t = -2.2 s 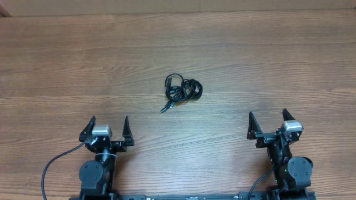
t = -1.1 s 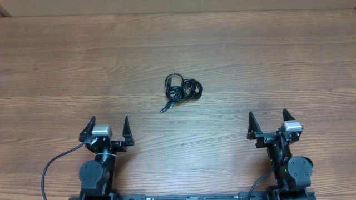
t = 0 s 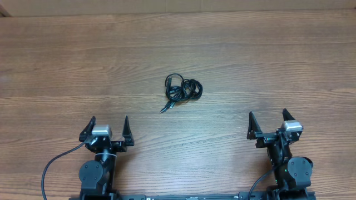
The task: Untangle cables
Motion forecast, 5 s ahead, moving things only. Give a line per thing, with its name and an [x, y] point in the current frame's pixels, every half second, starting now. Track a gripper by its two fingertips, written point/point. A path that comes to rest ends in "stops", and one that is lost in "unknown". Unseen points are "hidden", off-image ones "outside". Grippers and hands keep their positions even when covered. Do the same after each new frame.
robot's left gripper: [96, 118]/[126, 117] [96, 118]/[126, 117] [96, 118]/[126, 117] [96, 118]/[126, 117] [96, 118]/[126, 117] [96, 118]/[126, 117] [97, 117]/[127, 117] [100, 122]/[129, 123] [98, 117]/[129, 119] [103, 103]/[134, 105] [119, 89]/[148, 91]

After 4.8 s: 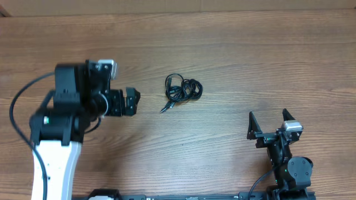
tangled black cables: [183, 92] [183, 92] [183, 92] [183, 92] hidden hidden hidden [184, 104] [192, 108] [198, 118] [200, 119]
robot's left gripper: [109, 94]/[139, 95] [139, 91]/[166, 101] [165, 93]/[186, 108] [169, 93]/[188, 109] [180, 87]/[192, 103] [180, 88]/[191, 104] [179, 96]/[187, 107] [182, 102]/[183, 103] [192, 104]/[192, 104] [190, 119]/[190, 119] [190, 119]/[190, 119]

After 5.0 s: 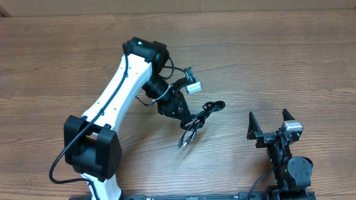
tangled black cables: [200, 119] [192, 99] [210, 98] [225, 98] [237, 104] [244, 109] [246, 113] [245, 114] [243, 113] [226, 107] [211, 104]
robot's left gripper: [190, 119]/[190, 119] [182, 102]/[182, 102] [198, 99]/[198, 99] [210, 104]/[210, 104] [220, 109]/[220, 109] [227, 115]/[227, 115] [231, 119]/[231, 119] [227, 114]/[227, 114] [223, 109]/[222, 109] [211, 95]/[211, 95] [206, 90]/[206, 90]
robot's right gripper: [252, 113]/[282, 110] [246, 124]/[269, 121] [250, 140]/[273, 135] [240, 119]/[260, 116] [241, 113]/[262, 110] [250, 107]/[272, 107] [248, 107]/[268, 109] [250, 111]/[270, 114] [252, 110]/[272, 114] [258, 108]/[277, 114] [259, 109]/[283, 115]

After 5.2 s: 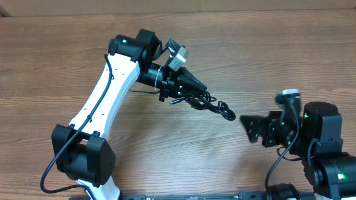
tangled black cables: [208, 105] [216, 112] [222, 118] [220, 116] [227, 113] [229, 106] [228, 99] [227, 103] [228, 107] [238, 95] [247, 80]
robot's left gripper: [206, 90]/[206, 90] [217, 100]/[217, 101] [221, 103]/[221, 103] [221, 104]/[221, 104] [206, 88]/[204, 97] [193, 82]/[195, 99] [198, 81]/[198, 94] [218, 89]/[214, 106] [200, 76]/[204, 91] [183, 76]/[198, 82] [203, 74]/[205, 78]
robot's right gripper: [243, 118]/[268, 114] [226, 139]/[242, 114] [225, 141]/[239, 115] [225, 122]/[230, 115] [233, 120]/[233, 120] [235, 113]/[236, 113] [237, 108]/[237, 108] [234, 111]/[234, 111] [232, 119]/[232, 118] [238, 113]/[238, 113] [254, 83]/[254, 83]

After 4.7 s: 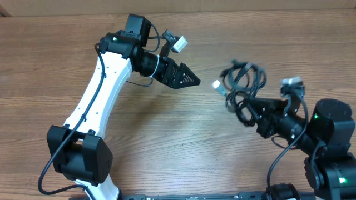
tangled black cables: [243, 91] [250, 73] [251, 70] [254, 66] [251, 72] [246, 80] [234, 99] [232, 102] [231, 106] [233, 105] [236, 104]
robot's left gripper: [188, 76]/[200, 81] [215, 79]/[214, 85] [237, 77]/[232, 88] [251, 76]/[249, 84] [250, 78]/[249, 79] [243, 87]/[243, 87] [229, 107]/[229, 108] [228, 109]/[228, 109] [228, 112]/[228, 113] [225, 108]/[225, 109] [224, 105]/[224, 105]
robot's right gripper: [248, 98]/[248, 98] [253, 82]/[253, 82] [251, 83]/[251, 83] [252, 78]/[252, 78] [254, 78]/[255, 78] [246, 88]/[262, 86] [250, 91]/[268, 85] [245, 99]/[258, 91] [249, 96]/[249, 96] [251, 106]/[251, 106] [264, 113]/[264, 113]

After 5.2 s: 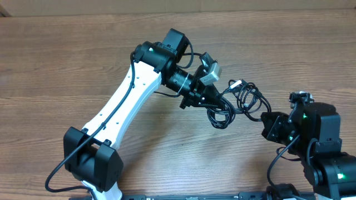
tangled black cables: [237, 103] [225, 102] [221, 97] [212, 97] [224, 107] [223, 105] [224, 101] [224, 101] [220, 98] [211, 91] [202, 84]
robot's left gripper: [224, 104]/[224, 105] [216, 95]/[216, 95] [208, 87]/[208, 88] [210, 89]/[210, 89] [223, 100]/[223, 100] [222, 94]/[222, 94] [222, 88]/[222, 88] [222, 88]/[222, 89] [212, 83]/[212, 83] [186, 70]/[186, 70] [169, 63]/[169, 64]
robot's right gripper: [264, 116]/[264, 116] [251, 119]/[251, 119] [246, 118]/[246, 118] [240, 110]/[259, 117] [244, 104]/[254, 112] [242, 110]/[248, 115] [245, 114]/[251, 118] [257, 114]/[268, 121] [257, 115]/[272, 124] [258, 114]/[276, 125] [256, 112]/[282, 127]

